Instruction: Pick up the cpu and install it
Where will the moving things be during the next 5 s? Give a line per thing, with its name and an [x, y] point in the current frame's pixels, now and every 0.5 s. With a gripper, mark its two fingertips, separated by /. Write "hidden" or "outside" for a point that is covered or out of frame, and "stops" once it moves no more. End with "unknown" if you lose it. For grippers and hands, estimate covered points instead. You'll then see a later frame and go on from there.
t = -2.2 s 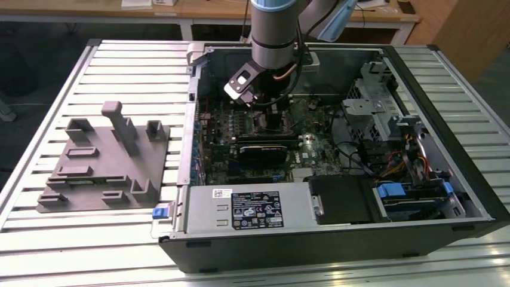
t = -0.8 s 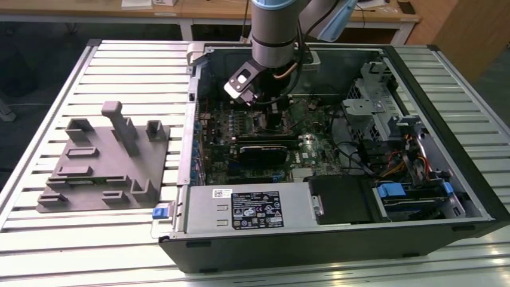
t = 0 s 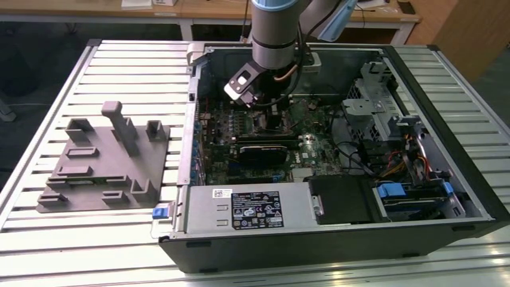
gripper: [269, 134]/[267, 120] [269, 133]/[267, 120] [269, 133]/[267, 119] [269, 133]/[267, 120] [269, 133]/[267, 120] [269, 134]/[267, 118] [269, 134]/[267, 118] [269, 132]/[268, 116] [269, 129]/[268, 119] [269, 126]/[269, 121] [269, 123]/[269, 123]

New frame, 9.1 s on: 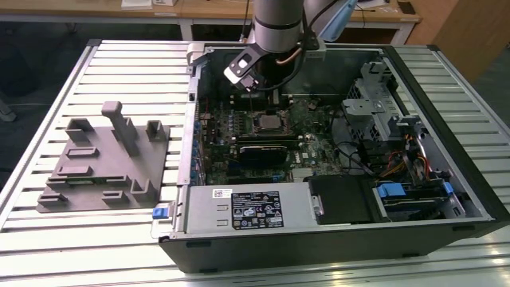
gripper: [270, 118]/[270, 117] [270, 117]/[270, 116] [270, 114]/[270, 114] [271, 113]/[271, 112] [271, 115]/[271, 115] [271, 116]/[271, 116] [271, 112]/[271, 111] [271, 111]/[271, 111] [277, 111]/[277, 111] [280, 111]/[280, 111] [281, 110]/[281, 110]

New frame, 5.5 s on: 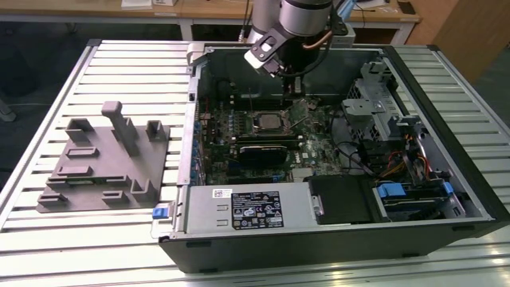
gripper: [287, 109]/[287, 109] [294, 109]/[294, 109] [297, 109]/[296, 109] [302, 108]/[302, 108] [306, 107]/[306, 106] [310, 107]/[310, 106] [312, 107]/[312, 107] [314, 108]/[314, 108] stops

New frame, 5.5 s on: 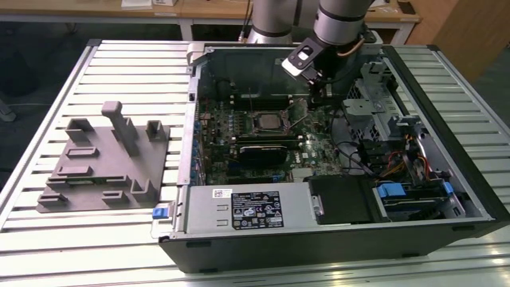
metal CPU socket cover: [298, 113] [298, 113] [296, 112] [294, 111] [292, 111] [290, 110] [288, 109] [285, 109] [281, 111] [273, 117] [270, 121]
gripper: [310, 111]/[310, 110] [310, 110]/[310, 110] [309, 110]/[309, 110] [307, 110]/[307, 110] [305, 110]/[305, 110] [302, 110]/[302, 110] [299, 110]/[299, 110] [296, 110]/[296, 110] [293, 110]/[293, 110] stops

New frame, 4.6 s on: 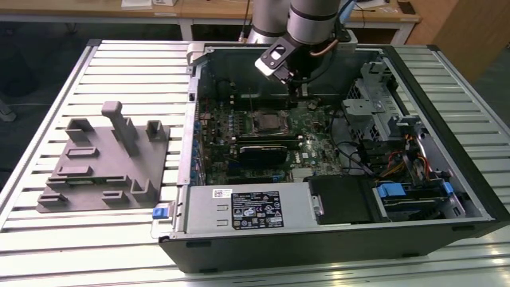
gripper: [290, 111]/[290, 110] [289, 111]/[289, 111] [289, 113]/[289, 113] [283, 116]/[283, 116] [281, 117]/[281, 117] [278, 118]/[278, 118] [277, 119]/[277, 119] [275, 120]/[275, 120] [273, 121]/[273, 121] [269, 123]/[269, 123] [267, 123]/[267, 123]

